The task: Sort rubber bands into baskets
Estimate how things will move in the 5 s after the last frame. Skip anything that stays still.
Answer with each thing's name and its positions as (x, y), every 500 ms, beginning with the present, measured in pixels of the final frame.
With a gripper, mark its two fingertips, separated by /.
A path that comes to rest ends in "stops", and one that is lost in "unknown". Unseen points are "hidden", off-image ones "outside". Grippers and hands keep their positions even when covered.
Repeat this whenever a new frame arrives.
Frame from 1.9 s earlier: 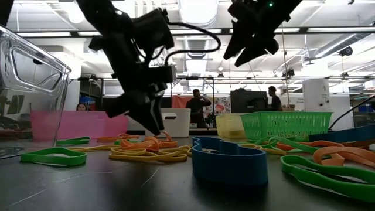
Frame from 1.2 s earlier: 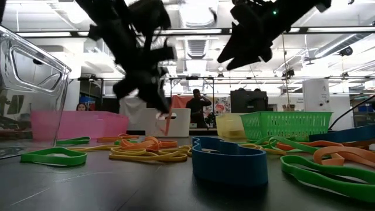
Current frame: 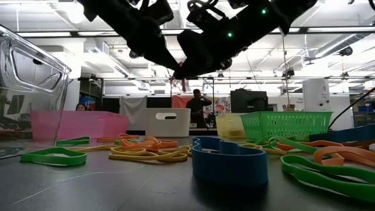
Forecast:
orange rubber band: (178, 76) (230, 85) (282, 94) hidden hidden hidden hidden hidden hidden hidden hidden
orange rubber band: (163, 144) (163, 144) (163, 144) (163, 144) (163, 144) (163, 144) (163, 144) (164, 144) (176, 106) (180, 97) (176, 104)
left gripper: (178, 72)/(180, 69) (173, 77)/(176, 74) (168, 82)/(171, 79) (152, 98)/(158, 97) (133, 117)/(143, 118) (132, 126)/(142, 126) (146, 139)/(155, 139) (154, 142)/(159, 141) (176, 104)/(179, 102) (185, 91)/(188, 88) (180, 95)/(184, 92)
right gripper: (173, 76)/(176, 79) (221, 81)/(225, 84) (269, 86)/(273, 88) (267, 82)/(273, 86) (253, 76)/(260, 82) (252, 75)/(259, 82) (251, 76)/(259, 82) (248, 76)/(256, 82) (220, 71)/(225, 82) (194, 87)/(196, 99) (193, 92)/(201, 103)

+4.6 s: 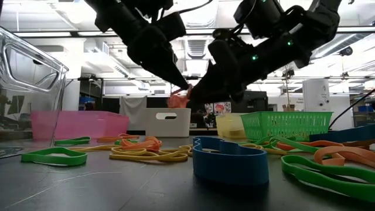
orange rubber band: (180, 97) (175, 105) (180, 101) (198, 110) (250, 110) (281, 112) hidden hidden hidden hidden hidden
yellow rubber band: (198, 150) (198, 150) (198, 150) (198, 150) (198, 150) (198, 150) (198, 150) (198, 150) (198, 150) (186, 124) (172, 91)
left gripper: (186, 90)/(189, 87) (179, 97)/(182, 94) (183, 92)/(186, 89) (183, 90)/(186, 87) (171, 94)/(175, 91) (170, 98)/(173, 96) (184, 108)/(188, 105) (196, 132)/(202, 128) (200, 145)/(206, 143) (188, 119)/(193, 117) (172, 84)/(176, 82)
right gripper: (189, 91)/(191, 103) (195, 92)/(203, 103) (183, 98)/(186, 102) (194, 98)/(197, 103) (246, 97)/(251, 100) (276, 96)/(282, 99) (274, 90)/(281, 95) (264, 78)/(271, 85) (259, 76)/(265, 83) (252, 71)/(258, 78) (244, 64)/(251, 71)

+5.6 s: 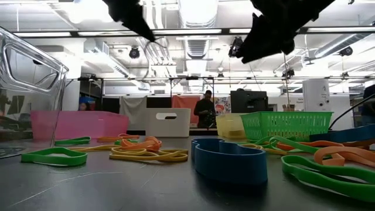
yellow rubber band: (155, 52) (104, 87) (102, 102) (133, 91) (145, 74) (136, 63) (132, 60) (134, 61) (132, 63) (122, 81) (122, 83)
left gripper: (152, 42)/(155, 40) (112, 73)/(114, 72) (110, 90)/(113, 89) (138, 80)/(141, 78) (149, 64)/(153, 62) (140, 52)/(144, 50) (133, 49)/(137, 46) (135, 49)/(138, 47) (133, 51)/(137, 49) (124, 70)/(128, 68) (124, 73)/(127, 71)
right gripper: (236, 56)/(243, 63) (227, 57)/(236, 63) (221, 68)/(230, 72) (219, 71)/(228, 75) (220, 71)/(228, 75) (221, 73)/(229, 76) (221, 73)/(230, 76) (221, 72)/(229, 76) (224, 74)/(231, 78) (227, 68)/(235, 71) (232, 67)/(240, 71)

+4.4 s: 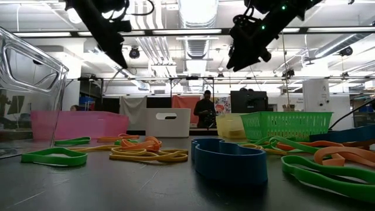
yellow rubber band: (122, 80) (122, 82) (116, 80) (110, 78) (103, 88) (98, 99) (93, 110) (89, 118) hidden hidden hidden
left gripper: (124, 69)/(128, 67) (124, 72)/(127, 71) (120, 70)/(122, 68) (115, 67)/(118, 65) (110, 77)/(113, 75) (103, 90)/(106, 88) (95, 102)/(99, 102) (89, 115)/(95, 115) (87, 128)/(99, 127) (83, 133)/(97, 131) (84, 130)/(96, 129)
right gripper: (227, 68)/(234, 72) (231, 67)/(239, 71) (232, 67)/(239, 71) (231, 67)/(239, 71) (232, 69)/(238, 73) stops

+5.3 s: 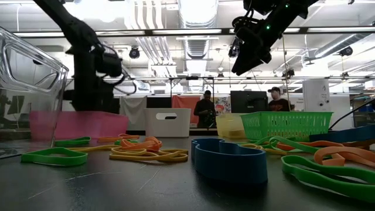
yellow rubber band: (96, 149) (96, 149) (96, 149) (96, 149) (96, 149) (96, 149) (96, 149) (96, 149) (94, 149) (103, 133) (126, 98)
left gripper: (87, 127)/(98, 126) (65, 79)/(76, 76) (38, 35)/(48, 33) (29, 26)/(37, 23) (71, 29)/(76, 25) (108, 48)/(113, 45) (117, 48)/(122, 46) (115, 32)/(119, 30) (115, 23)/(119, 20) (119, 27)/(124, 24) (120, 24)/(125, 21)
right gripper: (231, 72)/(238, 76) (231, 72)/(238, 76) (231, 72)/(238, 76) (229, 69)/(235, 74) (215, 56)/(219, 62) (185, 61)/(190, 70) (138, 94)/(148, 103) (115, 125)/(122, 132) (104, 145)/(108, 148) (114, 122)/(117, 125) (131, 80)/(135, 83)

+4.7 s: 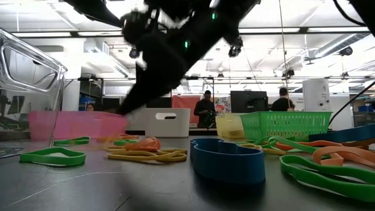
yellow rubber band: (107, 126) (139, 80) (136, 56) (139, 62) (142, 65) (112, 85) (96, 110) hidden hidden hidden hidden
left gripper: (121, 28)/(125, 25) (120, 21)/(124, 18) (139, 40)/(144, 37) (140, 43)/(144, 40) (140, 48)/(144, 46) (114, 72)/(118, 70) (93, 98)/(99, 96) (96, 108)/(102, 105) (128, 70)/(131, 68) (133, 44)/(137, 41) (138, 23)/(142, 20)
right gripper: (117, 112)/(121, 115) (141, 58)/(144, 62) (141, 33)/(144, 37) (141, 31)/(145, 35) (148, 38)/(153, 42) (157, 53)/(164, 58) (161, 62)/(169, 67) (166, 69)/(174, 74) (160, 58)/(163, 69) (155, 87)/(162, 98) (152, 110)/(161, 121)

